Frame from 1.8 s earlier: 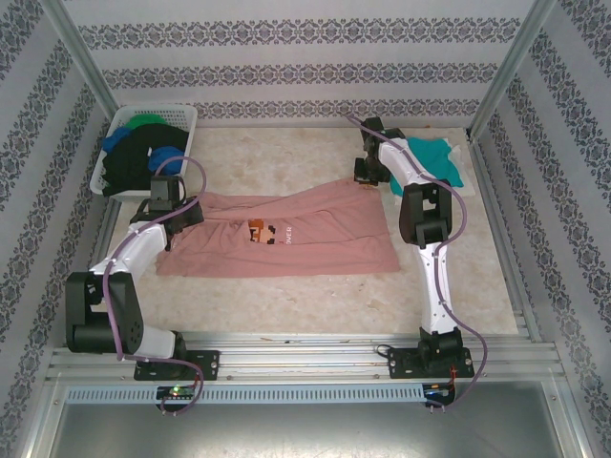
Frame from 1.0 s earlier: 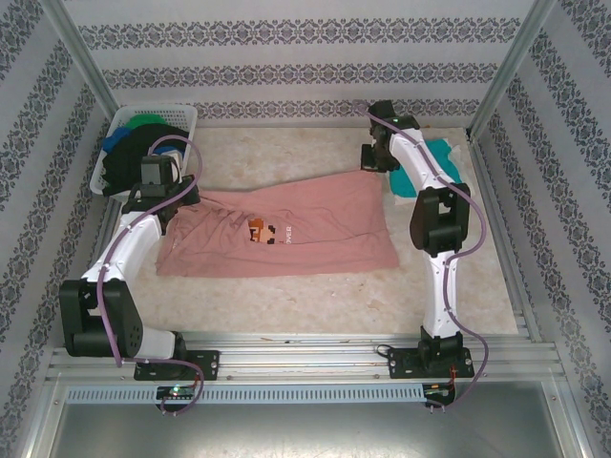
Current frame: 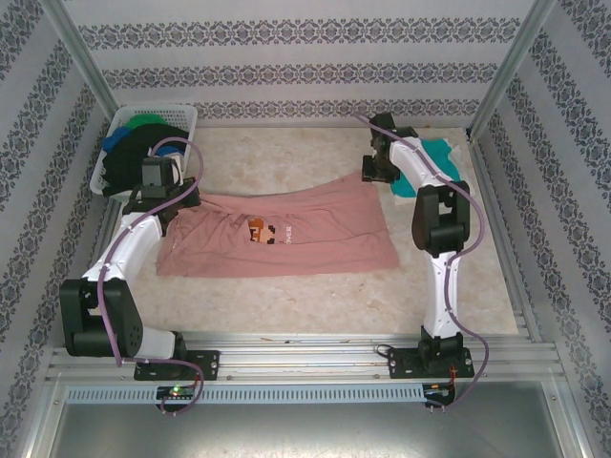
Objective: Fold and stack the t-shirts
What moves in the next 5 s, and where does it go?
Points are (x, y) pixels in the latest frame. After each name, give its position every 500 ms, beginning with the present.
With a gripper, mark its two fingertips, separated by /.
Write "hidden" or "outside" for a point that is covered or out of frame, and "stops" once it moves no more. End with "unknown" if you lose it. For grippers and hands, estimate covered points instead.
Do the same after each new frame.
robot's left gripper: (189, 189)/(190, 189) (189, 189)/(190, 189) (189, 189)/(190, 189) (189, 189)/(190, 189) (187, 190)/(187, 190) (180, 217)/(180, 217) (188, 187)/(188, 187) (189, 185)/(189, 185) (183, 228)/(183, 228) (184, 244)/(184, 244) (190, 253)/(190, 253)
robot's right gripper: (369, 180)/(382, 181) (362, 184)/(374, 185) (365, 183)/(369, 184) (371, 174)/(372, 174) (377, 179)/(378, 180) (381, 206)/(386, 207) (380, 166)/(381, 167) (381, 180)/(382, 181) (391, 212)/(391, 212) (391, 218)/(394, 219) (373, 213)/(382, 215)

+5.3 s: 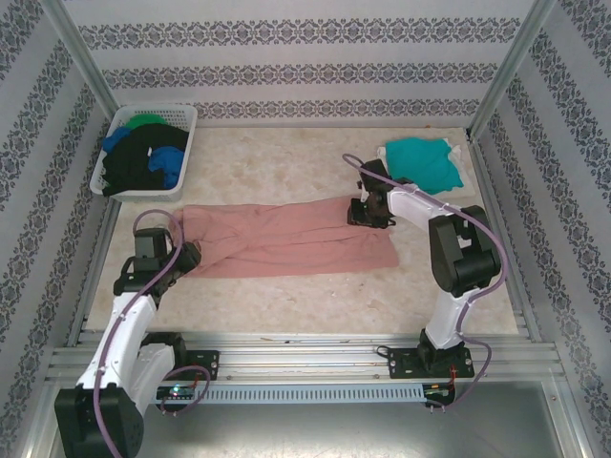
pink t-shirt: (281, 239) (282, 239) (283, 239) (283, 239) (283, 239) (283, 239) (287, 240) (294, 239) (301, 238) (308, 238) (312, 236)
robot's left gripper: (180, 260)/(193, 252) (197, 237)/(215, 230) (214, 253)/(214, 253) (213, 266)/(216, 264) (217, 262)/(229, 254) (212, 258)/(223, 251) (197, 270)/(212, 261) (204, 238)/(218, 230) (227, 207)/(239, 201) (256, 164)/(273, 157) (244, 176)/(269, 166)
robot's right gripper: (353, 221)/(362, 222) (362, 230)/(373, 233) (371, 230)/(382, 232) (374, 229)/(385, 232) (343, 219)/(354, 220) (343, 225)/(354, 226) (347, 225)/(359, 227) (342, 225)/(355, 226) (351, 249)/(364, 250) (345, 270)/(360, 270) (342, 258)/(355, 257)

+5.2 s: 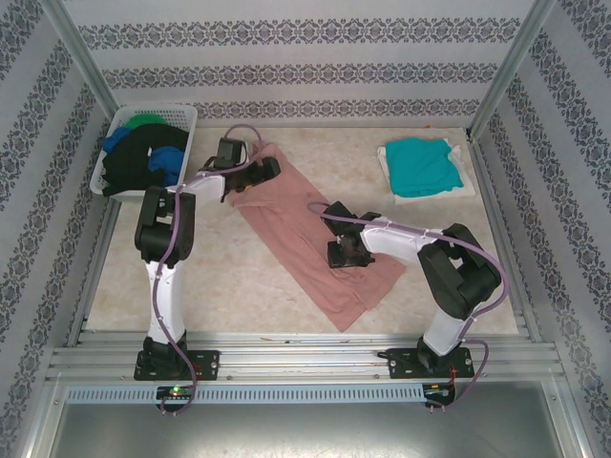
pink t-shirt: (314, 236) (300, 238) (299, 234) (299, 234) (299, 234) (299, 234) (299, 234) (299, 233) (298, 232) (297, 229) (294, 211)
robot's left gripper: (252, 181)/(275, 171) (279, 155)/(300, 146) (261, 150)/(286, 140) (208, 195)/(233, 180) (239, 285)/(264, 281) (254, 309)/(281, 310) (254, 309)/(280, 310) (279, 315)/(304, 315) (276, 322)/(297, 320) (284, 316)/(285, 316) (274, 257)/(274, 257)
robot's right gripper: (336, 263)/(350, 262) (305, 281)/(320, 280) (336, 272)/(352, 273) (352, 292)/(363, 291) (351, 295)/(365, 295) (350, 301)/(365, 299) (335, 303)/(347, 302) (341, 301)/(355, 300) (346, 303)/(357, 302) (348, 301)/(349, 301) (336, 248)/(336, 248)

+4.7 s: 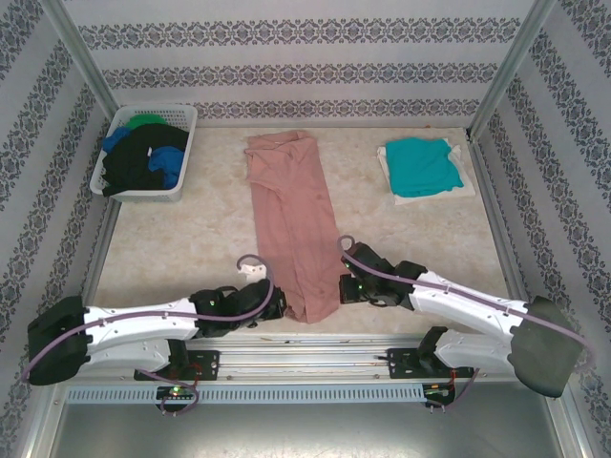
pink t-shirt: (296, 228) (292, 200) (291, 194) (291, 193) (292, 193) (294, 193) (294, 193) (294, 193) (292, 192) (284, 190) (285, 190)
robot's left gripper: (283, 299)/(283, 299) (265, 234)/(265, 234) (258, 200)/(258, 200) (250, 192)/(255, 189) (261, 201)/(267, 199) (270, 219)/(276, 217) (273, 188)/(279, 187) (255, 190)/(261, 189) (272, 220)/(278, 218) (260, 207)/(266, 205) (253, 193)/(259, 192)
robot's right gripper: (344, 290)/(344, 290) (329, 224)/(330, 224) (314, 189)/(315, 189) (315, 178)/(326, 180) (302, 197)/(311, 197) (311, 188)/(317, 190) (314, 197)/(321, 198) (299, 196)/(306, 197) (311, 183)/(318, 185) (308, 197)/(315, 199) (289, 196)/(296, 198)

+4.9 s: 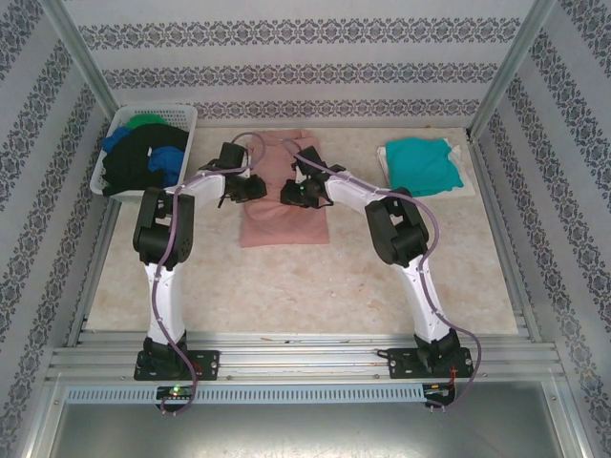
pink t-shirt: (284, 190) (285, 189) (285, 188) (286, 191) (288, 196) (290, 201) (293, 216) (297, 208) (294, 201) stops
robot's left gripper: (255, 195)/(262, 193) (246, 186)/(255, 184) (234, 233)/(251, 227) (245, 243)/(259, 238) (252, 241)/(255, 240) (257, 247)/(257, 247) (251, 257)/(252, 257) (250, 207)/(250, 207) (246, 184)/(247, 184) (236, 167)/(249, 163) (259, 191)/(268, 189)
robot's right gripper: (285, 200)/(292, 201) (307, 195)/(317, 198) (315, 227)/(329, 229) (319, 232)/(334, 233) (319, 233)/(332, 234) (327, 245)/(328, 245) (343, 249)/(344, 249) (333, 191)/(333, 191) (326, 165)/(326, 165) (324, 156)/(339, 159) (301, 179)/(316, 183)

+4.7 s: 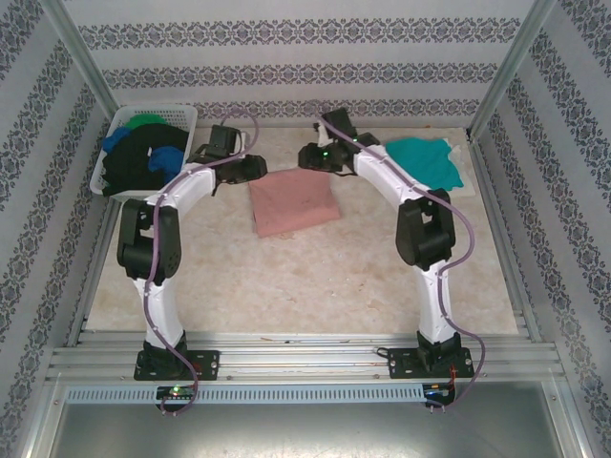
pink t-shirt: (293, 201) (296, 203) (299, 204) (302, 205) (302, 205) (311, 211) (324, 228) (324, 228) (323, 228) (328, 222) (355, 191)
robot's left gripper: (251, 172)/(262, 170) (258, 190)/(267, 188) (256, 179)/(270, 175) (246, 195)/(260, 191) (270, 243)/(283, 241) (262, 227)/(275, 224) (276, 200)/(289, 198) (271, 213)/(283, 210) (279, 221)/(290, 218) (269, 218)/(280, 214) (254, 215)/(265, 211)
robot's right gripper: (303, 162)/(316, 164) (316, 186)/(332, 191) (309, 206)/(321, 209) (320, 215)/(338, 218) (307, 162)/(324, 162) (327, 205)/(343, 204) (343, 230)/(363, 230) (344, 220)/(361, 223) (332, 223)/(344, 225) (346, 213)/(347, 213) (361, 185)/(362, 185)

